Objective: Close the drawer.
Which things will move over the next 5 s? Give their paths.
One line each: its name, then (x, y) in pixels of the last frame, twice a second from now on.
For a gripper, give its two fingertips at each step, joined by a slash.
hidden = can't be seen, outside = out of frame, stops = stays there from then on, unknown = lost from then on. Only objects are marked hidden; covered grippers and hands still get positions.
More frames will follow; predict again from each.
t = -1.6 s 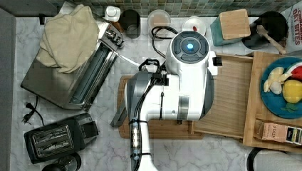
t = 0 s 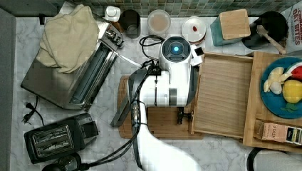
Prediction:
wooden drawer: (221, 94) (221, 94) (222, 94) (224, 95) (232, 95) (248, 97) (264, 98) stops
gripper: (174, 75)/(170, 74) (173, 80)/(170, 78) (179, 88)/(175, 87) (181, 88)/(177, 87) (190, 88)/(186, 87) (212, 91)/(209, 91) (230, 97)/(226, 96) (231, 100)/(227, 99) stops

